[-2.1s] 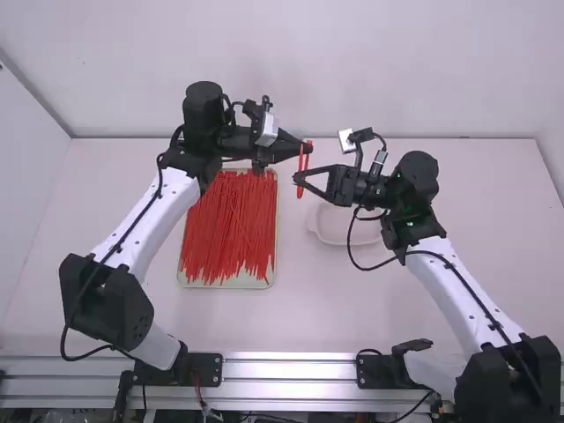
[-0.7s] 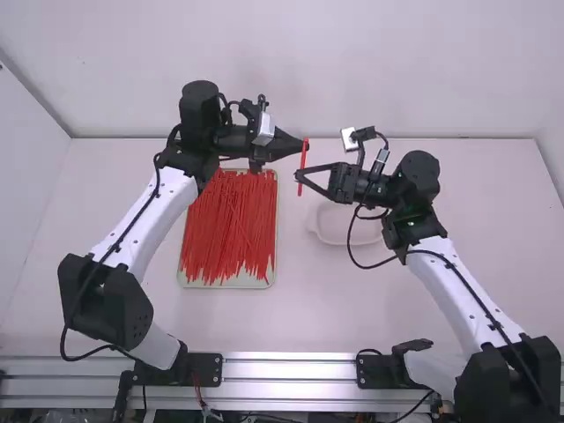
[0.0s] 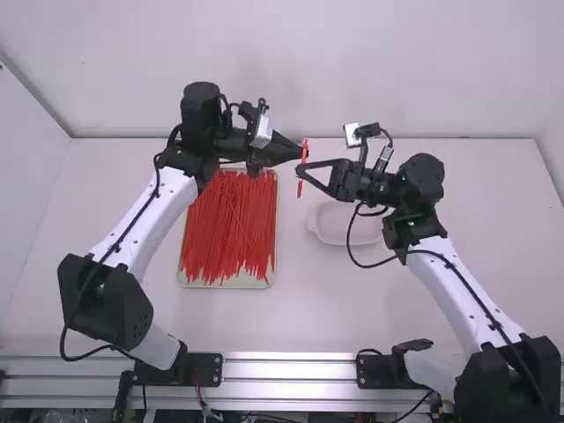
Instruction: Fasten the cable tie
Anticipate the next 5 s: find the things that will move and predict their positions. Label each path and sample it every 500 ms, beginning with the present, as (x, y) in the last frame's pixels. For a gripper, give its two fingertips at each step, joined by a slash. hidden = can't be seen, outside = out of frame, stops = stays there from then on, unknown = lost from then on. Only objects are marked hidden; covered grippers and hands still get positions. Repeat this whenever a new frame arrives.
red cable tie: (302, 167) (305, 170) (308, 173) (311, 173) (313, 172) (315, 171) (314, 174) (314, 181) (316, 188) stops
robot's left gripper: (308, 154)/(308, 154) (309, 160)/(309, 160) (315, 163)/(315, 163) (317, 161)/(317, 161) (318, 162)/(318, 162) (321, 160)/(321, 160) (319, 165)/(319, 165) (318, 173)/(318, 173) (324, 179)/(324, 179) (325, 180)/(325, 180) (318, 198)/(318, 198)
robot's right gripper: (298, 169)/(298, 169) (301, 167)/(301, 167) (304, 166)/(304, 166) (309, 164)/(309, 164) (311, 161)/(311, 161) (320, 157)/(319, 158) (323, 161)/(323, 162) (323, 161)/(322, 162) (322, 160)/(321, 161) (321, 162)/(321, 162) (320, 168)/(320, 168)

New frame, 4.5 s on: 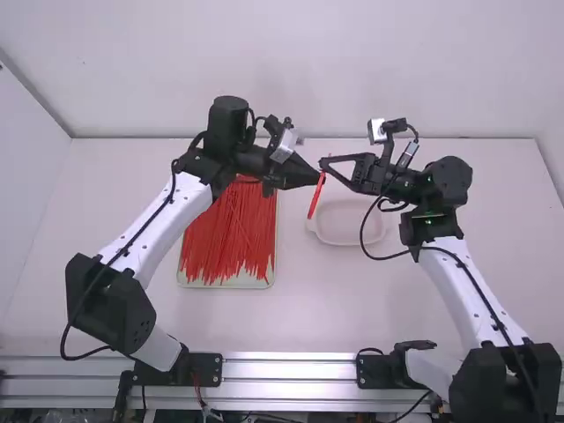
red cable tie: (317, 189) (318, 191) (319, 193) (322, 185) (329, 162) (334, 139) (334, 119) (337, 119) (339, 122) (351, 126) (370, 131)
robot's left gripper: (325, 180)/(325, 180) (318, 198)/(318, 198) (304, 226)/(304, 226) (308, 225)/(308, 225) (314, 207)/(314, 207) (322, 179)/(322, 179) (328, 162)/(328, 162) (328, 166)/(328, 166) (331, 168)/(331, 168) (335, 170)/(334, 173) (320, 147)/(325, 173)
robot's right gripper: (321, 162)/(321, 162) (320, 168)/(320, 168) (319, 167)/(319, 167) (341, 147)/(341, 147) (355, 128)/(354, 128) (369, 130)/(367, 131) (339, 153)/(339, 151) (329, 152)/(330, 148) (330, 149)/(331, 147) (325, 150)/(325, 150) (356, 147)/(356, 147)

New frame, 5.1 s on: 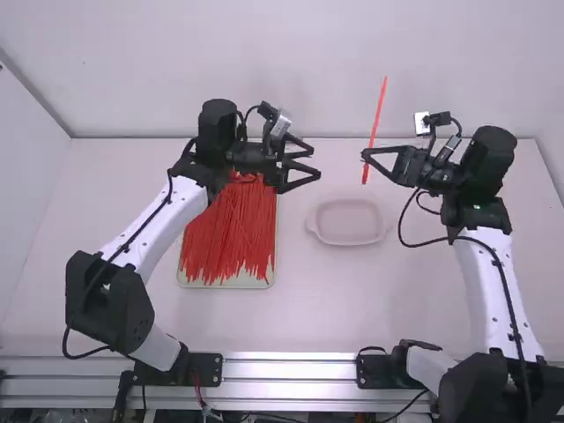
red cable tie: (374, 132) (371, 152) (368, 172) (365, 191) (356, 203) (349, 213) stops
robot's left gripper: (314, 150)/(319, 174) (286, 164)/(302, 180) (265, 165)/(279, 177) (268, 167)/(281, 179) (268, 168)/(281, 179) (268, 168)/(281, 179) (266, 167)/(279, 179) (262, 167)/(275, 178) (238, 165)/(254, 177) (222, 181)/(235, 189) (204, 218)/(207, 219)
robot's right gripper: (362, 153)/(362, 153) (363, 184)/(363, 184) (363, 201)/(363, 201) (360, 206)/(360, 206) (354, 210)/(354, 210) (338, 207)/(366, 210) (342, 207)/(373, 212) (346, 214)/(380, 217) (386, 211)/(414, 212) (399, 216)/(414, 217) (400, 246)/(402, 246)

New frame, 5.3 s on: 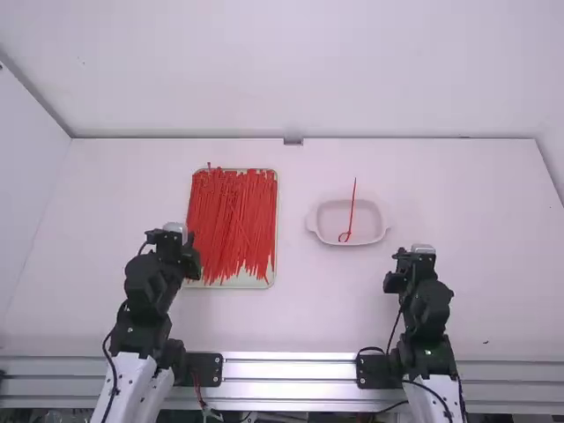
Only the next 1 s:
robot's left gripper: (194, 234)/(194, 234) (190, 251)/(190, 251) (185, 244)/(185, 244)

